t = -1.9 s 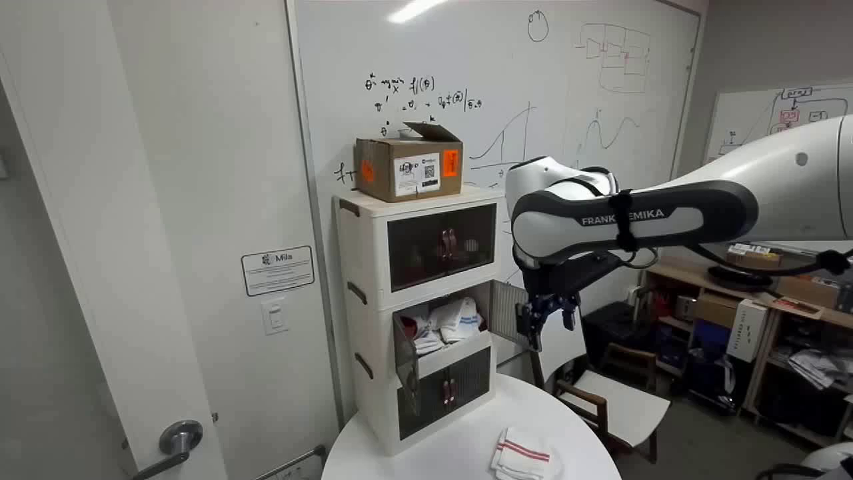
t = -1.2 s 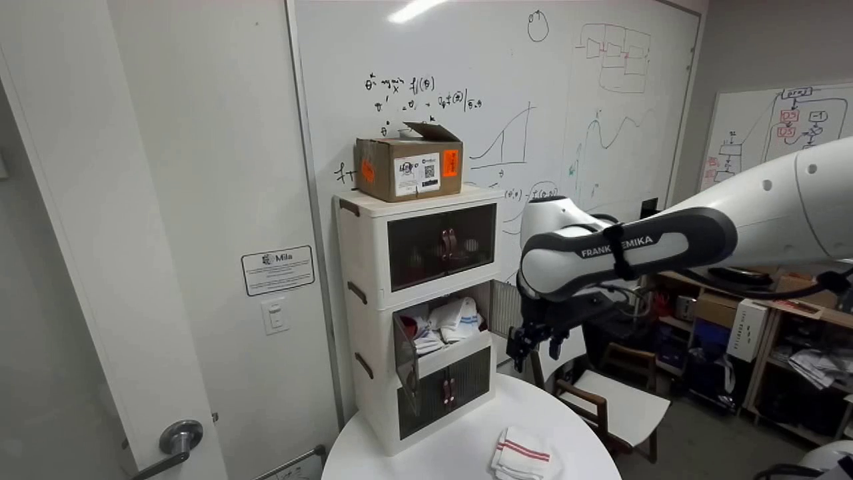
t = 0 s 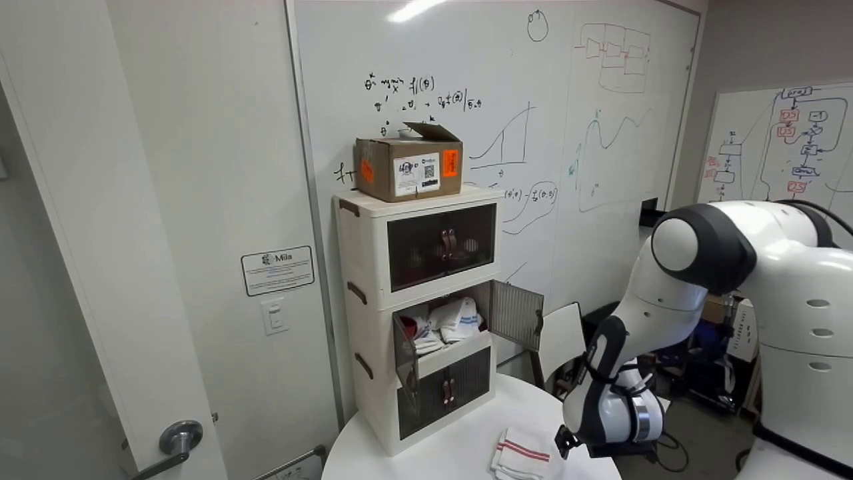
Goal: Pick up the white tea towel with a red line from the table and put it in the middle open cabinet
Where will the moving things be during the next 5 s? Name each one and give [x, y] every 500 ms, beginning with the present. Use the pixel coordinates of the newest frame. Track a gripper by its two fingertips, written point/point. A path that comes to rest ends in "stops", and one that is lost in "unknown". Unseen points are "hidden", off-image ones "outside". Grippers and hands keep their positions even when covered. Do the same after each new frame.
white tea towel with red stripes: [524, 455] [524, 455] [524, 455] [524, 455] [524, 455] [521, 457] [518, 457] [522, 445] [524, 426] [504, 383] [484, 344]
gripper: [596, 454]/[563, 456] [582, 460]/[551, 459] [559, 446]/[531, 447] [546, 449]/[519, 451] [541, 459]/[514, 460] [531, 461]/[516, 462] [520, 460]/[518, 460] [522, 456]/[520, 456] [529, 424]/[526, 423] [504, 382]/[502, 381] [489, 335]/[487, 334]

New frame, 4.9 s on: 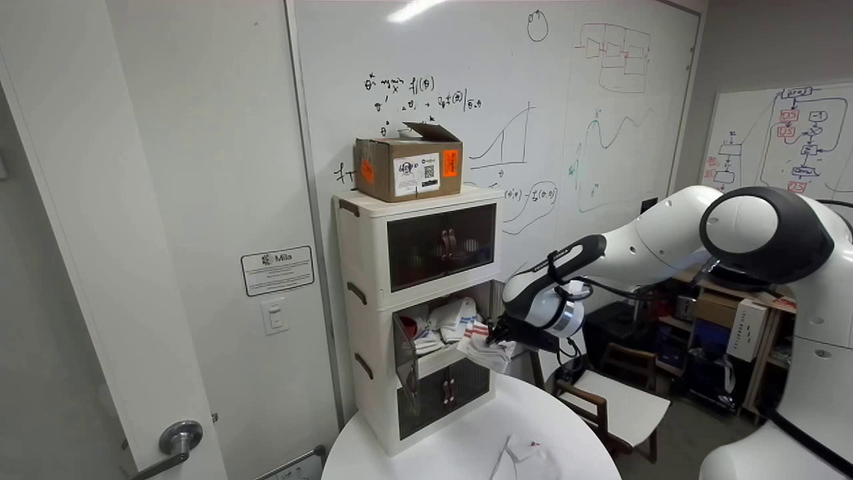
white tea towel with red stripes: [485, 347] [481, 337] [476, 328] [469, 327] [459, 326] [452, 325] stops
gripper: [489, 344]/[487, 343] [486, 324]/[484, 324] [478, 322]/[476, 321] [481, 324]/[479, 324] [462, 327]/[460, 327] [458, 318]/[456, 318] [449, 312]/[448, 312] [451, 313]/[443, 312] [459, 317]/[440, 314] [474, 320]/[453, 315] [508, 343]/[484, 343]

